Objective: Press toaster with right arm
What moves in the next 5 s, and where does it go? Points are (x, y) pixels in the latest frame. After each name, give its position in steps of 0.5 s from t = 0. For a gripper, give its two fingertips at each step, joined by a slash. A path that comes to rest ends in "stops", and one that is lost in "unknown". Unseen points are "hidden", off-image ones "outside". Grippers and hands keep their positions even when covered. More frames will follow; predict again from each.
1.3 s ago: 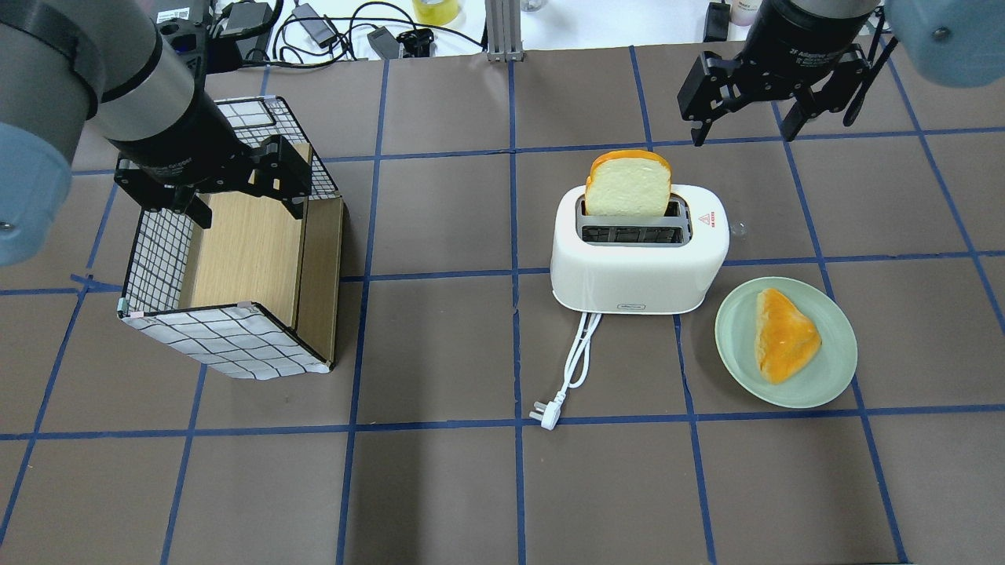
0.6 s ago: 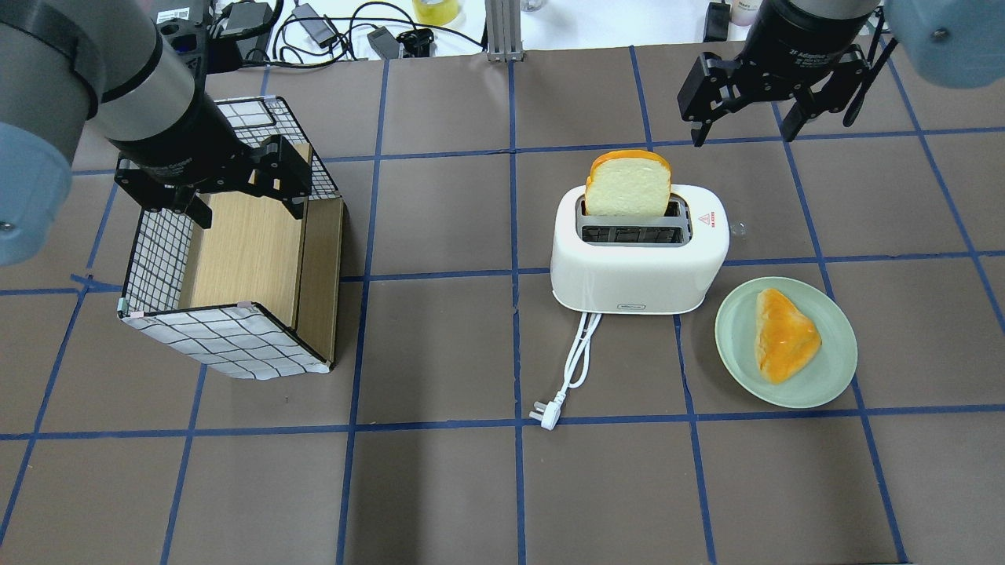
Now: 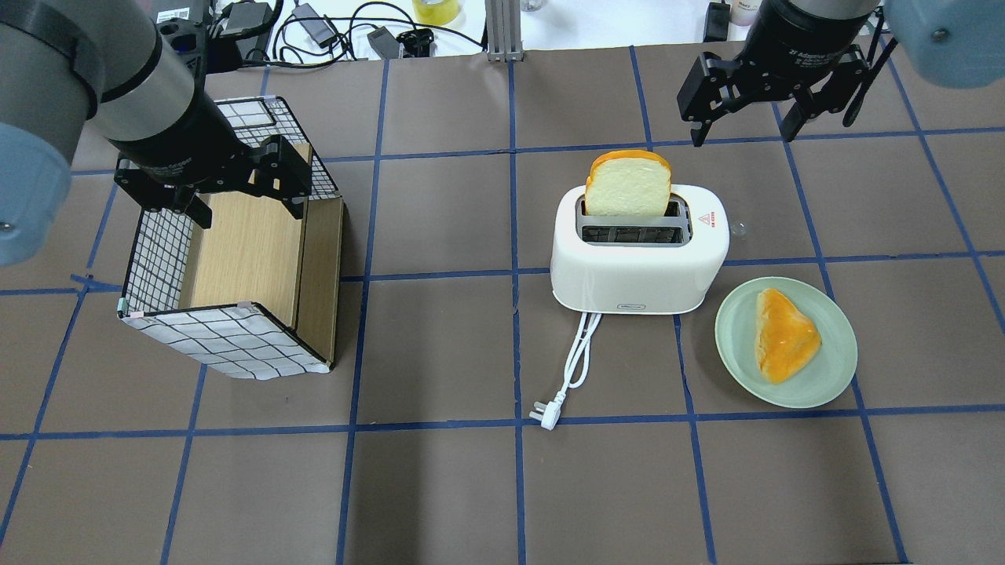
robot's right gripper: (706, 135)/(787, 133) (706, 135)/(787, 133) (723, 133)/(802, 128) (767, 134)/(842, 127) (787, 153)/(848, 157) (775, 178)/(811, 186) (781, 200)/(783, 201) (755, 216)/(756, 217) (755, 208)/(755, 208) (742, 210)/(743, 210) (734, 210)/(734, 210)

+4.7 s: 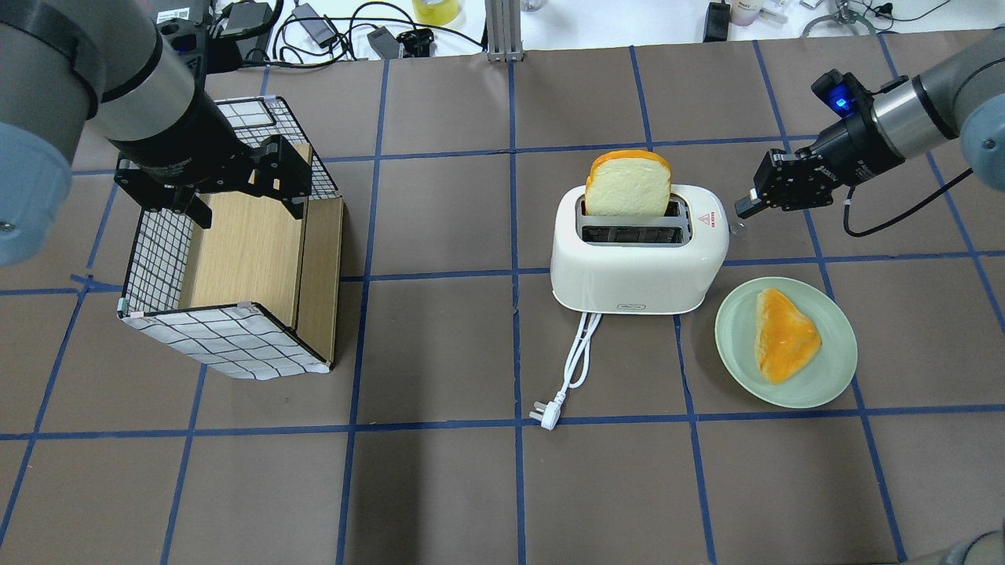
white bread slice with orange crust: (628, 188) (628, 189) (629, 197) (632, 207) (637, 217) (638, 216) (635, 205) (633, 194) stops
robot's right gripper: (738, 211)/(738, 211) (732, 213)/(732, 213) (729, 225)/(729, 225) (729, 232)/(729, 232) (728, 240)/(728, 240) (727, 248)/(727, 248) (732, 242)/(732, 242) (753, 222)/(753, 222) (833, 169)/(834, 169) (887, 129)/(893, 130) (828, 111)/(887, 125)

